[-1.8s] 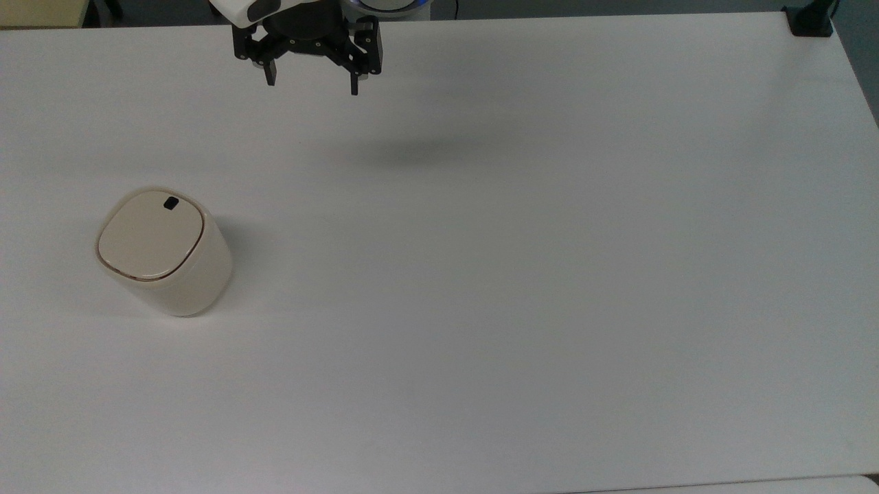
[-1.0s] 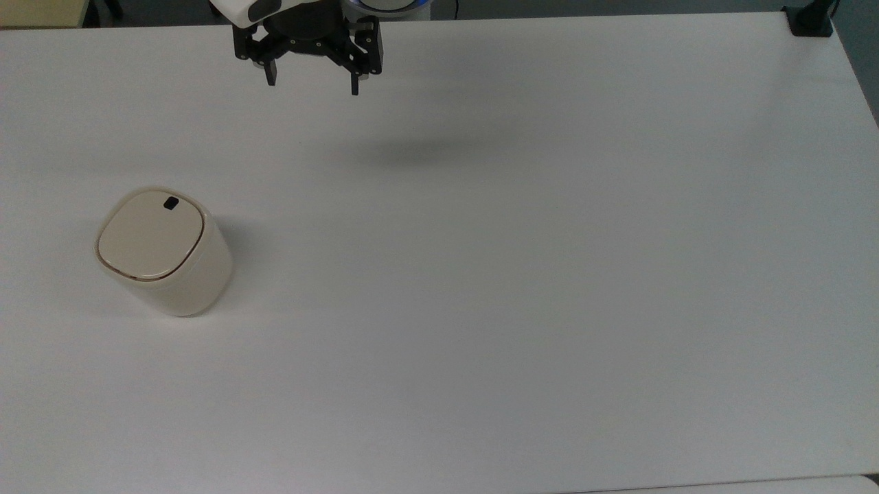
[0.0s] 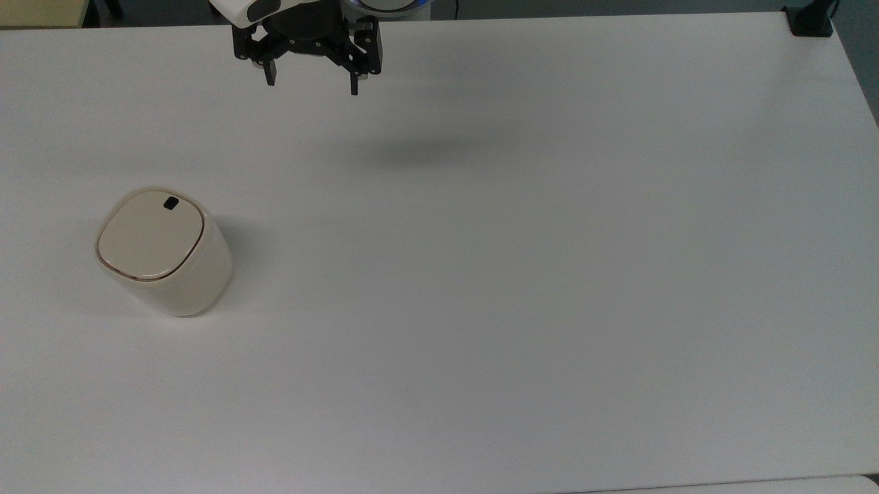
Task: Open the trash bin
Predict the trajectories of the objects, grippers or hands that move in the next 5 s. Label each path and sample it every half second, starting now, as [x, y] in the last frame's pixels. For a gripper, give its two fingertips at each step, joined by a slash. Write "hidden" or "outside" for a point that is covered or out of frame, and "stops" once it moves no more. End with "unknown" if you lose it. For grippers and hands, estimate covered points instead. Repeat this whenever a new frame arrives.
gripper: [276, 81]/[351, 89] [274, 80]/[349, 88] [273, 80]/[348, 88] [271, 78]/[347, 86] [272, 78]/[348, 86] [296, 78]/[369, 83] [292, 76]/[365, 83] stops

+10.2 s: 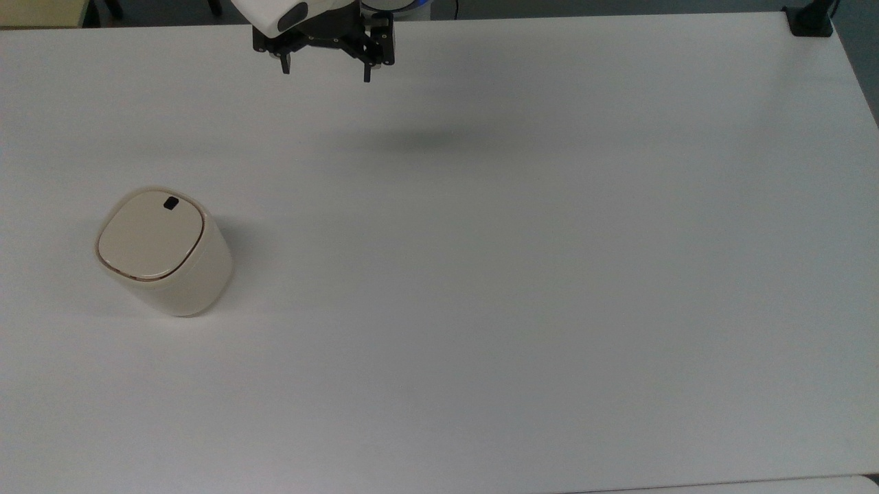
gripper: [291, 70]/[363, 77] [297, 73]/[368, 79] [297, 74]/[368, 80] [296, 74]/[368, 80] [296, 73]/[368, 79] [311, 78]/[380, 82] stops

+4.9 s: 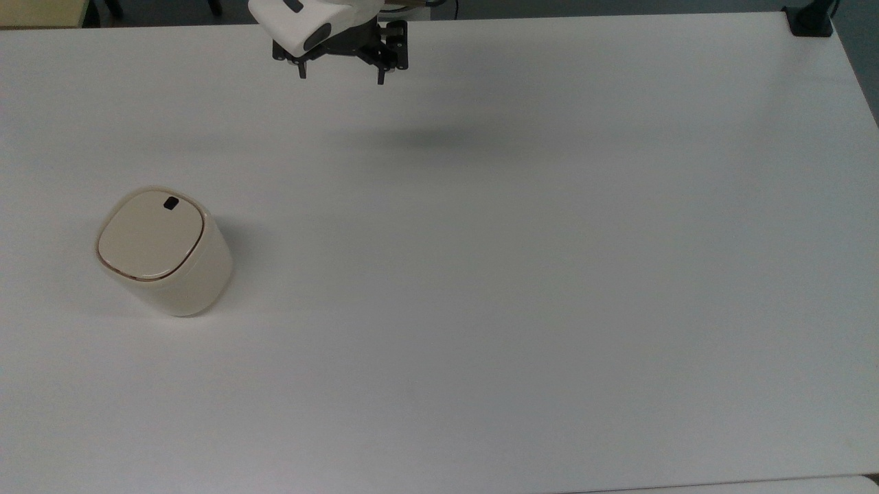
gripper: [307, 75]/[377, 80] [325, 81]/[392, 84] [317, 77]/[385, 81] [306, 71]/[378, 76] [290, 64]/[367, 70] [282, 64]/[359, 71] [277, 62]/[355, 68] [278, 59]/[355, 65] [273, 50]/[352, 57] [266, 46]/[345, 53] [266, 46]/[345, 53]

